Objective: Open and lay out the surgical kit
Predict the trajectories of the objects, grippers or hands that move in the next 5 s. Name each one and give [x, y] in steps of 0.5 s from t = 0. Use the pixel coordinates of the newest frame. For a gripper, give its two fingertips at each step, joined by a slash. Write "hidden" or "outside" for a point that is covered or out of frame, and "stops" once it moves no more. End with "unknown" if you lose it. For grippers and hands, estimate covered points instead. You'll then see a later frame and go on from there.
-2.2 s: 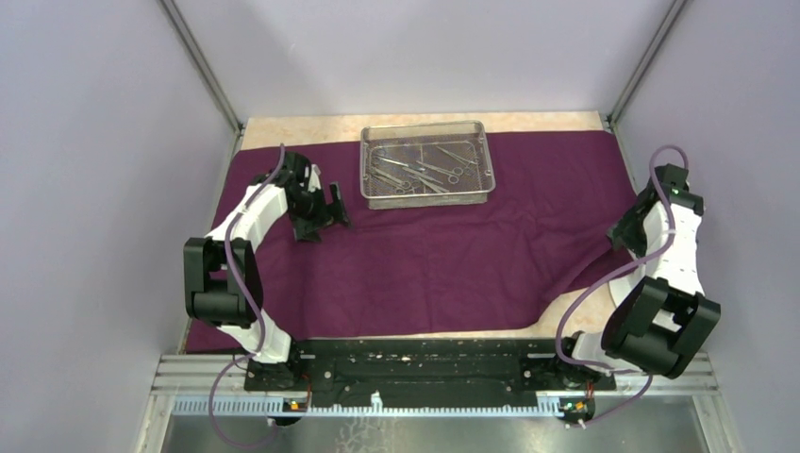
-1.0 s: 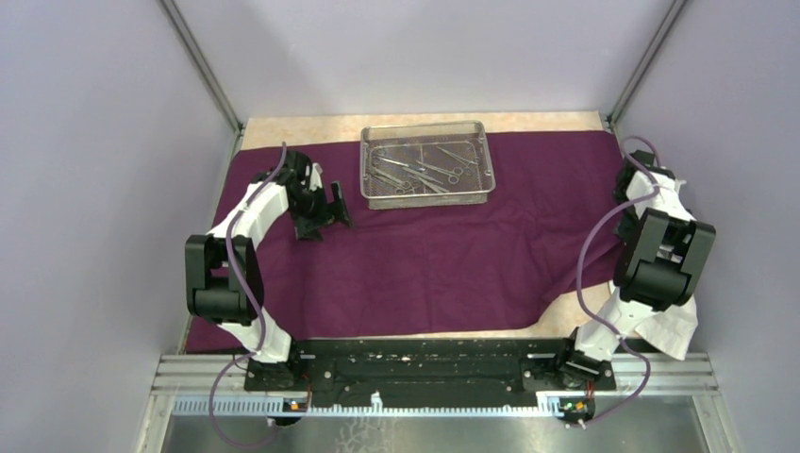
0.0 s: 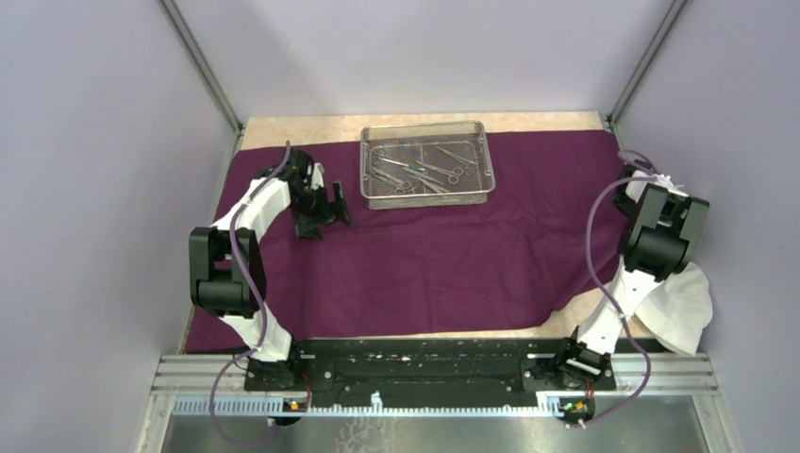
robot's left gripper: [325, 238]/[352, 227] [324, 237]/[352, 226] [322, 236]/[350, 225] [303, 215]/[326, 197] [305, 200]/[325, 181] [295, 183]/[312, 164] [303, 185]/[318, 165] [299, 151]/[310, 130] [359, 175]/[374, 166] [361, 174]/[367, 172] [363, 167]/[366, 166]
robot's right gripper: [657, 258]/[687, 260] [642, 242]/[672, 253] [620, 249]/[651, 259] [557, 210]/[585, 221] [526, 212]/[552, 223] [521, 202]/[545, 214] [520, 179]/[543, 192] [513, 163]/[535, 179] [479, 167]/[489, 172] [481, 179]/[482, 180] [475, 181]/[475, 181]

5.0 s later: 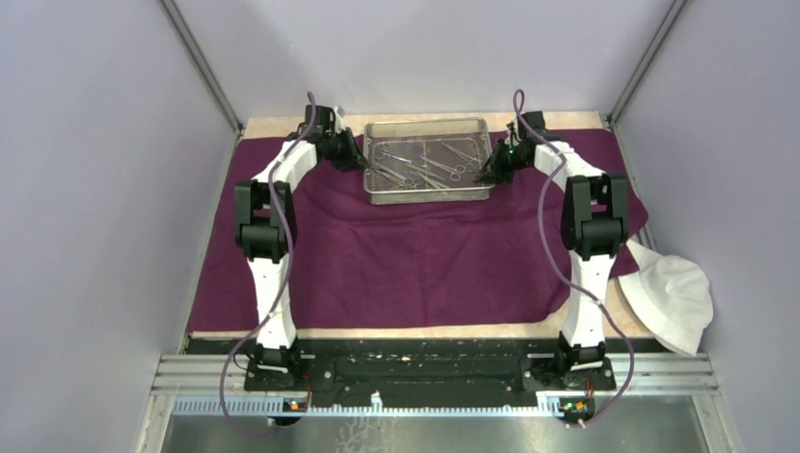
robot's left gripper: [363, 167]/[366, 165] [323, 158]/[343, 146] [312, 148]/[330, 135] [310, 161]/[325, 146] [306, 153]/[317, 137] [299, 148]/[313, 133] [308, 165]/[331, 150] [323, 210]/[348, 197] [336, 216]/[363, 209] stops
robot's right gripper: [475, 181]/[475, 181] [497, 146]/[516, 160] [549, 136]/[571, 150] [567, 145]/[587, 158] [564, 148]/[582, 162] [564, 139]/[581, 153] [568, 163]/[589, 178] [618, 235]/[632, 252] [624, 249]/[637, 270] [623, 258]/[634, 276] [620, 257]/[627, 270]

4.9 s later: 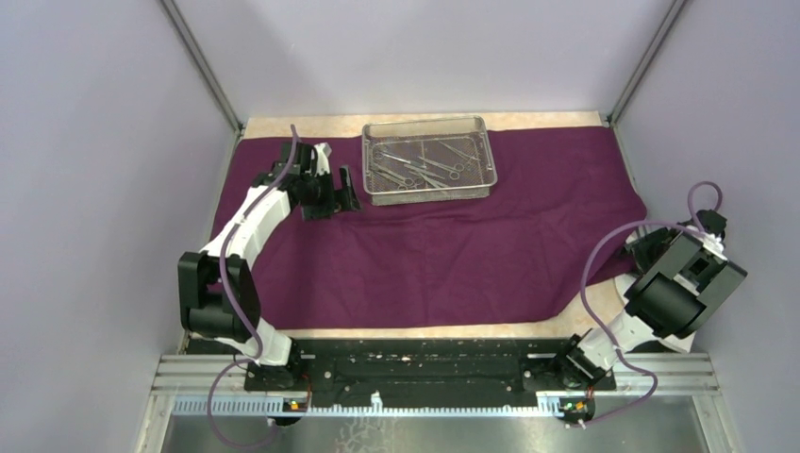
white cloth wrap: [661, 297] [661, 297] [660, 297] [667, 301] [674, 305] [680, 310] [683, 312] stops
robot's left gripper: [332, 216]/[360, 209] [330, 218]/[359, 211] [331, 218]/[360, 212] [331, 218]/[360, 212] [331, 218]/[359, 212] [331, 218]/[359, 212] [328, 215]/[357, 209] [324, 216]/[353, 209] [317, 218]/[347, 212] [309, 219]/[341, 213] [311, 225]/[342, 217]
robot's right gripper: [620, 257]/[628, 272] [625, 261]/[625, 261] [620, 255]/[620, 255] [602, 273]/[602, 273] [630, 292]/[630, 292] [640, 301]/[640, 301] [651, 305]/[651, 305] [657, 310]/[657, 310] [665, 316]/[665, 316] [658, 306]/[665, 314] [653, 238]/[671, 257]

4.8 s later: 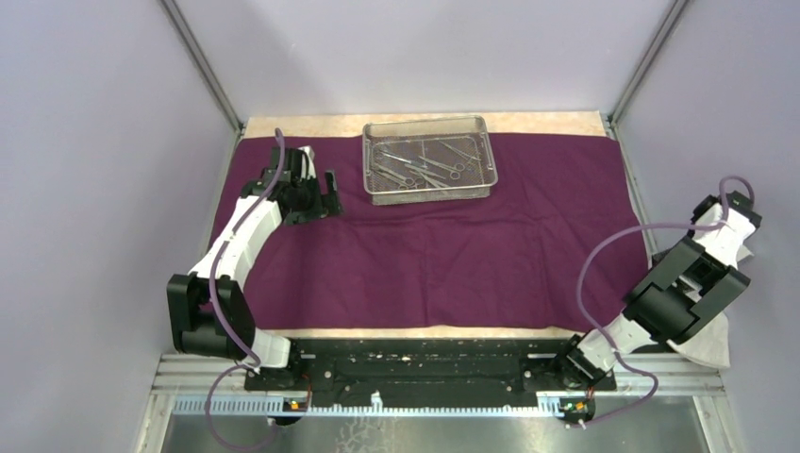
robot's left gripper: [310, 220]/[341, 213] [315, 239]/[345, 228] [314, 243]/[344, 229] [316, 244]/[344, 227] [315, 241]/[343, 224] [313, 239]/[342, 222] [307, 230]/[335, 214] [307, 245]/[336, 232] [309, 256]/[338, 243] [290, 275]/[317, 258] [293, 269]/[319, 253]
robot's right gripper: [657, 282]/[671, 298] [629, 185]/[649, 201] [608, 171]/[620, 180] [615, 177]/[618, 178] [618, 176]/[618, 176] [617, 168]/[617, 168] [603, 170]/[619, 181] [583, 220]/[604, 234] [635, 275]/[640, 279] [654, 297]/[657, 300] [643, 269]/[658, 282]

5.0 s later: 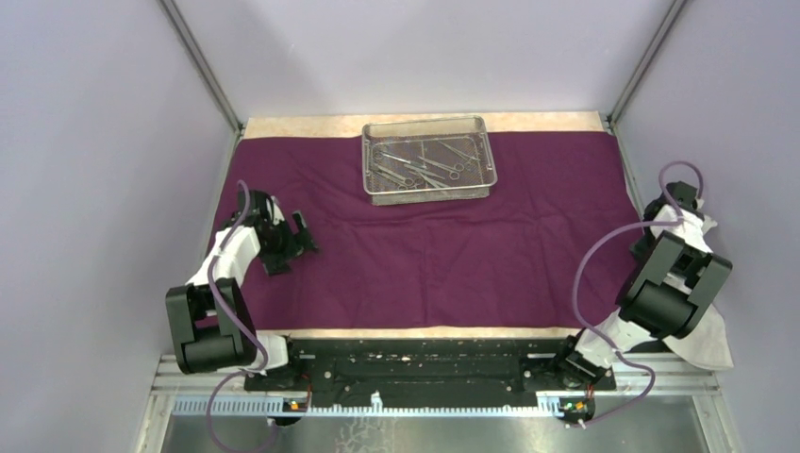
robot's left gripper: [293, 268]/[320, 252] [301, 263]/[327, 248] [297, 267]/[321, 248] [273, 265]/[298, 244] [276, 268]/[301, 249] [286, 265]/[312, 247] [293, 257]/[318, 241] [270, 274]/[297, 256] [287, 204]/[314, 191] [286, 174]/[310, 162] [276, 192]/[297, 175]
robot's right gripper: [645, 267]/[660, 280] [629, 258]/[647, 273] [626, 266]/[648, 287] [617, 263]/[641, 283] [607, 259]/[633, 279] [621, 256]/[642, 280] [569, 214]/[591, 233] [582, 230]/[606, 248] [581, 159]/[602, 179] [562, 143]/[581, 159] [570, 149]/[589, 164]

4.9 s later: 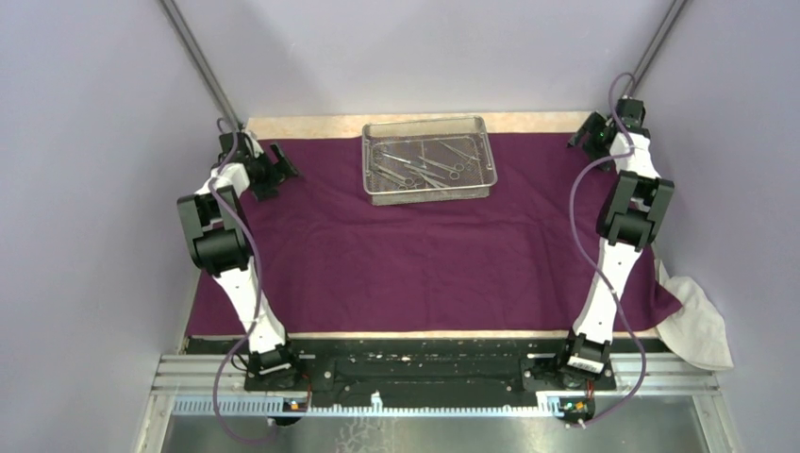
robot's left gripper: [278, 192]/[299, 175] [273, 187]/[293, 171] [298, 164]/[313, 147] [357, 151]/[368, 140] [355, 162]/[362, 149] [354, 152]/[361, 139] [347, 157]/[360, 140] [326, 173]/[344, 160] [326, 178]/[351, 168] stops
robot's right gripper: [568, 149]/[588, 165] [584, 145]/[604, 161] [560, 137]/[579, 154] [505, 129]/[518, 141] [502, 141]/[514, 153] [516, 135]/[528, 148] [530, 134]/[546, 148] [516, 167]/[542, 173] [508, 180]/[538, 182] [515, 172]/[545, 176] [524, 179]/[554, 185]

